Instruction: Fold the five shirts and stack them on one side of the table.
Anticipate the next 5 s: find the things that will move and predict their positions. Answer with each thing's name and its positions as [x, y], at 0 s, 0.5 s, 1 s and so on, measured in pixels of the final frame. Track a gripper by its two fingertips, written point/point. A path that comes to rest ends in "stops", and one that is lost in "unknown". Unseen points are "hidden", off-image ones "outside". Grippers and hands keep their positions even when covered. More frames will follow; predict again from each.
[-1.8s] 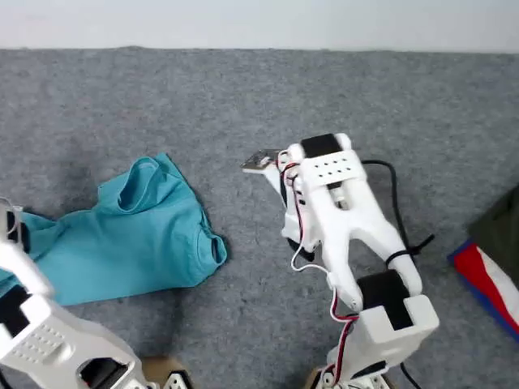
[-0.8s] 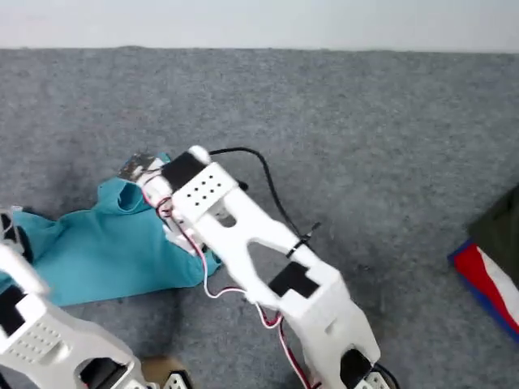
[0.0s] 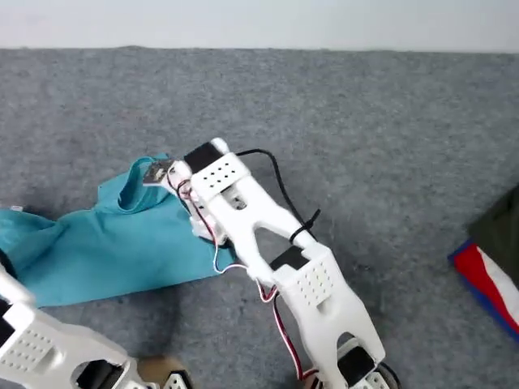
teal shirt: [115, 240] [114, 241] [114, 241] [114, 241] [114, 241] [117, 241] [127, 241] [137, 241] [143, 241] stops
left gripper: [18, 285]/[10, 292] [18, 285]/[10, 292] [16, 290]/[8, 297] [13, 295]/[6, 302] [9, 301]/[3, 307] [7, 304]/[2, 311] [7, 305]/[2, 311] [7, 306]/[2, 312] [18, 300]/[10, 306] [46, 284]/[31, 291] [74, 267]/[53, 276]
right gripper: [226, 247]/[235, 239] [208, 247]/[225, 227] [193, 264]/[215, 238] [199, 266]/[216, 247] [205, 267]/[217, 256] [222, 266]/[231, 259] [255, 260]/[264, 253] [287, 253]/[296, 248] [309, 246]/[319, 242] [316, 238]/[327, 234] [322, 230]/[334, 226]

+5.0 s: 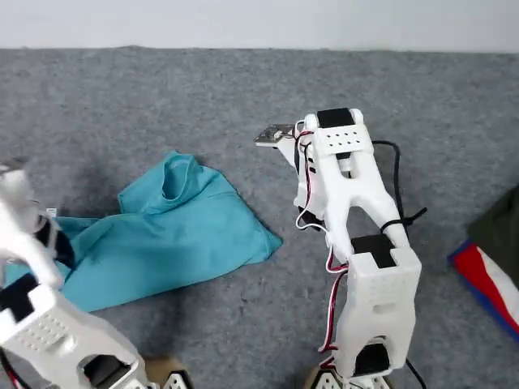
teal shirt: [143, 241] [144, 241] [136, 237] [135, 237] [134, 237] [133, 237] stops
left gripper: [74, 267]/[53, 276] [92, 286]/[76, 289] [52, 250]/[43, 257] [41, 235]/[32, 242] [27, 235]/[18, 242] [14, 241]/[5, 250] [35, 251]/[19, 261] [56, 255]/[39, 262] [42, 237]/[31, 245] [25, 227]/[15, 235] outside
right gripper: [322, 230]/[334, 226] [322, 230]/[334, 226] [322, 230]/[334, 226] [307, 230]/[320, 225] [307, 230]/[320, 225] [301, 232]/[315, 227] [294, 236]/[307, 230] [294, 236]/[307, 230] [294, 236]/[307, 230] [279, 243]/[296, 232] [242, 261]/[267, 237]

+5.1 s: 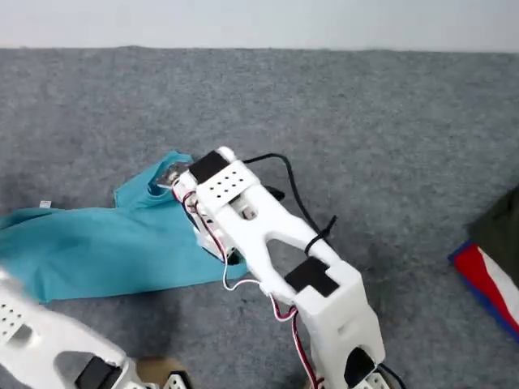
teal shirt: [130, 237] [130, 237] [132, 237] [164, 233] [196, 232] [196, 232] [196, 233] [196, 234] [192, 237] [186, 243] [186, 243]
left gripper: outside outside outside outside outside [71, 285]/[50, 288] [86, 301]/[67, 304] [102, 316]/[84, 319] [87, 319]/[71, 324] [51, 313]/[37, 322] [56, 316]/[39, 322]
right gripper: [234, 264]/[261, 238] [233, 251]/[251, 234] [238, 246]/[246, 240] [290, 224]/[298, 220] [323, 234]/[331, 230] [294, 221]/[315, 215] [293, 222]/[314, 215] [293, 222]/[313, 215] [290, 224]/[309, 217] [285, 228]/[304, 220] [279, 218]/[299, 209]

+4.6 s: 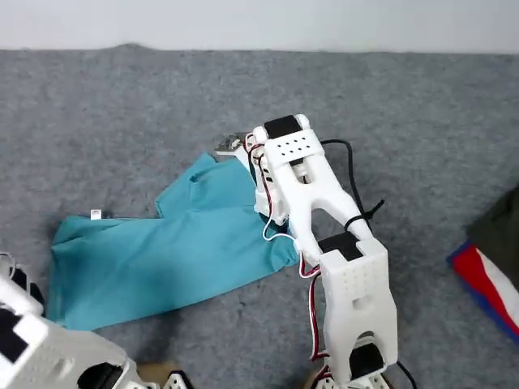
teal shirt: [185, 244] [186, 243] [186, 243] [187, 243] [183, 246] [181, 246] [177, 248] [167, 252] [166, 252] [189, 245] [224, 234]
left gripper: [44, 312]/[31, 322] [59, 317]/[41, 322] [129, 306]/[96, 315] [122, 323]/[113, 326] [98, 332]/[90, 337] [75, 326]/[67, 331] [65, 319]/[56, 324] [70, 320]/[61, 325] [70, 324]/[62, 329] [67, 325]/[59, 331] [65, 324]/[57, 330]
right gripper: [284, 229]/[302, 220] [278, 215]/[298, 206] [263, 197]/[285, 188] [275, 194]/[295, 186] [280, 195]/[299, 187] [278, 208]/[298, 198] [268, 242]/[287, 227] [242, 260]/[263, 239] [240, 246]/[253, 233] [269, 223]/[277, 218] [310, 207]/[318, 204]

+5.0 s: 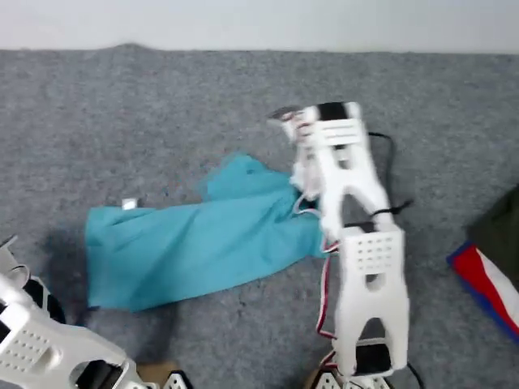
teal shirt: [224, 234] [259, 228] stops
left gripper: [65, 324]/[57, 330] [66, 323]/[58, 328] [62, 261]/[50, 263] [114, 247]/[97, 249] [151, 246]/[136, 245] [141, 237]/[134, 237] [104, 240]/[96, 241] [86, 259]/[78, 261] [89, 266]/[81, 269] [90, 270]/[82, 272] [91, 273]/[83, 275]
right gripper: [310, 207]/[318, 204] [343, 210]/[352, 207] [341, 177]/[362, 176] [340, 184]/[360, 182] [338, 196]/[359, 192] [338, 205]/[358, 200] [322, 197]/[342, 191] [275, 178]/[296, 171] [280, 181]/[299, 174] [281, 184]/[298, 177] [282, 189]/[295, 184]

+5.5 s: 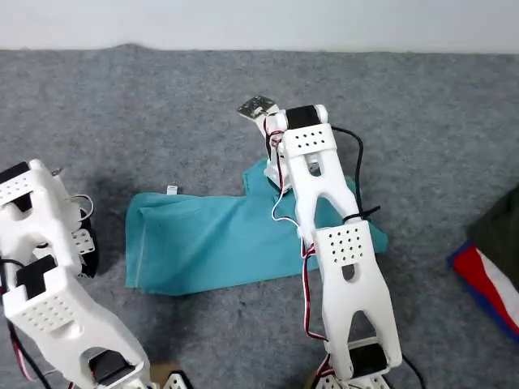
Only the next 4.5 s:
left gripper: [92, 276]/[84, 278] [92, 276]/[84, 278] [92, 276]/[84, 278] [92, 276]/[84, 278] [119, 262]/[108, 262] [148, 247]/[134, 245] [183, 229]/[164, 228] [176, 209]/[155, 208] [176, 205]/[162, 205] [180, 212]/[171, 212]
right gripper: [283, 194]/[292, 190] [282, 182]/[291, 178] [296, 181]/[305, 177] [295, 181]/[308, 177] [301, 196]/[317, 190] [308, 211]/[326, 204] [318, 224]/[335, 217] [320, 233]/[335, 225] [320, 241]/[334, 233] [320, 241]/[334, 233]

